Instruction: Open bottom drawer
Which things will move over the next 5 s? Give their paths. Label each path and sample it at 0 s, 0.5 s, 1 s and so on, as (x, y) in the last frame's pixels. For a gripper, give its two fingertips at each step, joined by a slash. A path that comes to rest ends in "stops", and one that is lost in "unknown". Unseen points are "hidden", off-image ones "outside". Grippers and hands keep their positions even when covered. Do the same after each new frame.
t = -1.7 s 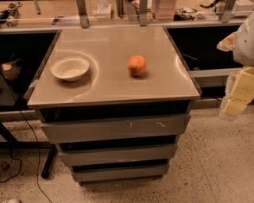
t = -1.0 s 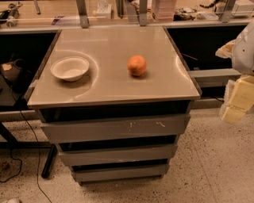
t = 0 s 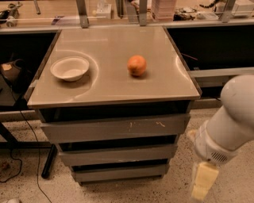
robot gripper with yellow fingers: (188, 134)/(195, 201) (178, 151)/(183, 201) (168, 169)/(171, 201) (160, 182)/(161, 201) (155, 189)/(154, 201) (149, 193)/(147, 201) (144, 183)/(141, 201) (141, 174)/(137, 201) (142, 170)/(138, 201) (145, 166)/(139, 199) (146, 167)/(140, 199)

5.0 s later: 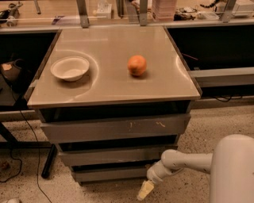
gray bottom drawer: (120, 172) (120, 172) (120, 172) (120, 172) (120, 172) (120, 172) (120, 173) (120, 174) (120, 177) (120, 179) (120, 181)
robot gripper with yellow fingers: (146, 167)/(140, 199) (146, 164)/(139, 196) (148, 164)/(140, 195) (150, 164)/(141, 193) (151, 163)/(143, 192) (151, 163)/(143, 191) (150, 164)/(142, 192) (151, 166)/(143, 194) (153, 168)/(145, 196) (155, 171)/(147, 200) (157, 177)/(150, 201)

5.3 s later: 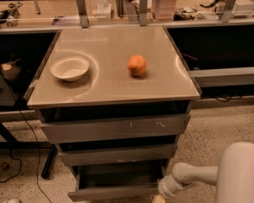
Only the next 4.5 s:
gray bottom drawer: (121, 182) (121, 182) (121, 183) (121, 185) (122, 188) stops
robot gripper with yellow fingers: (158, 181)/(152, 201) (155, 179)/(148, 201) (153, 180)/(147, 201) (153, 183)/(148, 201) (156, 191)/(150, 201) (160, 199)/(154, 201) (158, 200)/(152, 201) outside outside outside

